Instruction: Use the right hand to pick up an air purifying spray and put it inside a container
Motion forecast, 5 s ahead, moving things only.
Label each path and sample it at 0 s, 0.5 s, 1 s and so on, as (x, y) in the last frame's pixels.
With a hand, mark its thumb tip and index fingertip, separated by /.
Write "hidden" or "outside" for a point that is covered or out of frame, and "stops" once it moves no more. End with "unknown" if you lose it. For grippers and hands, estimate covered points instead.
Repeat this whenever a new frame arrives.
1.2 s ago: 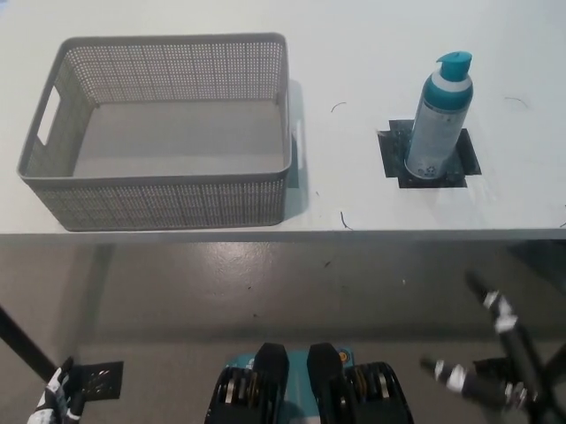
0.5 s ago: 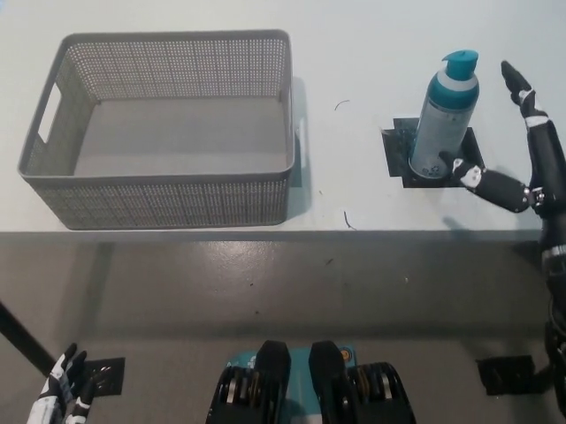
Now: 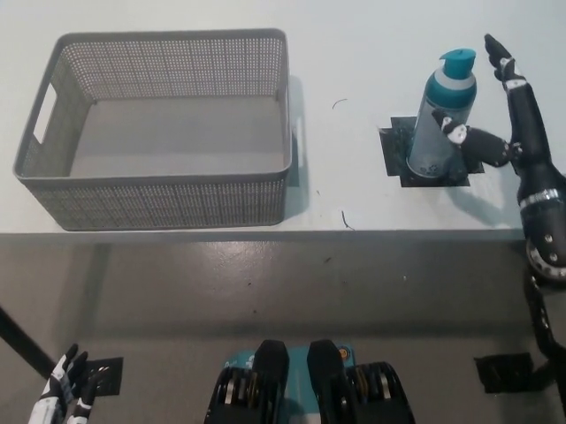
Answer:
teal and white spray can: (441, 117) (441, 117) (428, 112) (401, 26) (238, 11) (200, 69) (234, 121) (235, 130) stops
left robot hand: (97, 375)/(76, 344) (103, 377)/(79, 342) (110, 378)/(84, 338) (113, 375)/(85, 333) (117, 372)/(92, 330) (120, 365)/(96, 323) (120, 363)/(98, 319) (118, 365)/(99, 322) (118, 369)/(99, 327) (111, 371)/(95, 326) (102, 370)/(90, 322)
right robot hand: (433, 111)/(487, 34) (417, 106)/(471, 58) (402, 93)/(451, 75) (383, 18)/(434, 15) (200, 0)/(258, 0) (157, 62)/(210, 36) (196, 114)/(225, 48) (238, 85)/(266, 16) (367, 191)/(406, 113) (448, 330)/(485, 252) (461, 403)/(493, 334)

